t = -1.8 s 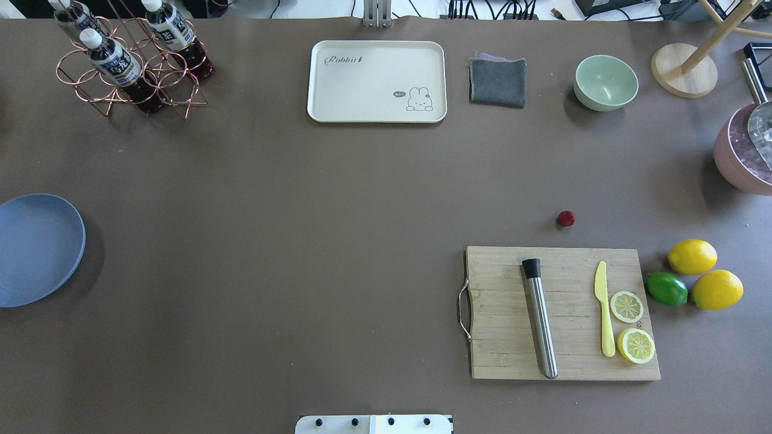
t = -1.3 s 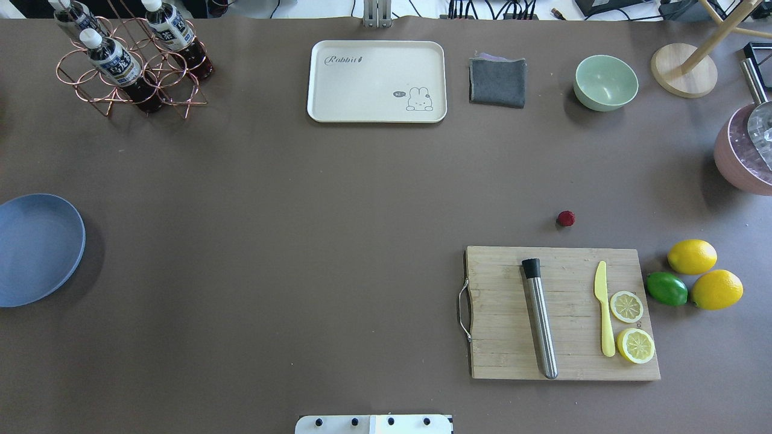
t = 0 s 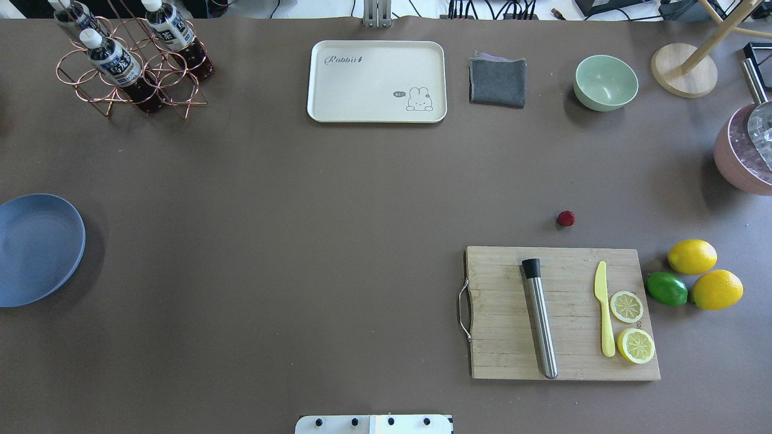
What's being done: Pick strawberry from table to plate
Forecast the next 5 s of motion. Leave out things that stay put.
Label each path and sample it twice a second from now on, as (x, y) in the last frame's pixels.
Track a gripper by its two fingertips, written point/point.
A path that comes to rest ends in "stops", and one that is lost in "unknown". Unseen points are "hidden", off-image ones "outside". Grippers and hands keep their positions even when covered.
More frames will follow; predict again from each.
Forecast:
blue round plate: (21, 251) (22, 248) (34, 232) (75, 221) (152, 211) (258, 212) (331, 230) (342, 238) (347, 241) (352, 246) (367, 251)
red strawberry: (566, 219) (566, 219) (566, 219) (566, 219) (566, 219) (566, 219) (566, 219) (566, 219) (566, 219) (566, 219) (549, 200)
robot's left gripper: outside outside outside (23, 225)/(25, 225) (95, 222)/(97, 222) (206, 229)/(208, 228) (277, 251)/(279, 250) (289, 260)/(291, 259) (294, 264)/(296, 263) (305, 269)/(307, 268) (315, 273)/(318, 271)
robot's right gripper: outside outside outside outside (714, 162)/(754, 159) (628, 180)/(668, 178) (570, 197)/(610, 194) (551, 215)/(589, 210) (548, 219)/(579, 214) (553, 219)/(567, 217) (538, 202)/(551, 200)

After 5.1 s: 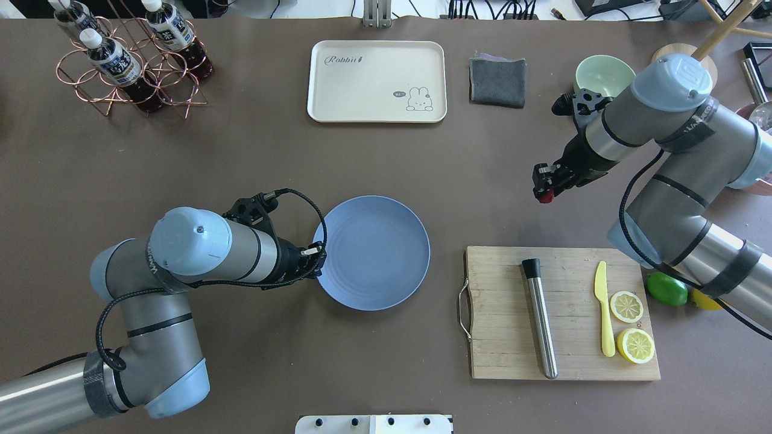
red strawberry: (545, 195) (477, 184) (416, 212) (381, 241) (375, 253) stops
robot's left gripper: (316, 273)/(320, 271) (302, 270)/(332, 254) (254, 225)/(287, 212) (174, 198)/(213, 190) (156, 191)/(195, 184) (152, 192)/(193, 184) (119, 185)/(160, 179) outside/(41, 172) outside outside outside
robot's right gripper: (533, 196)/(546, 194) (470, 179)/(485, 180) (404, 209)/(420, 211) (368, 243)/(384, 245) (364, 253)/(380, 254) (363, 255)/(382, 257) (379, 218)/(424, 223) (547, 150)/(591, 150) (761, 135)/outside outside outside

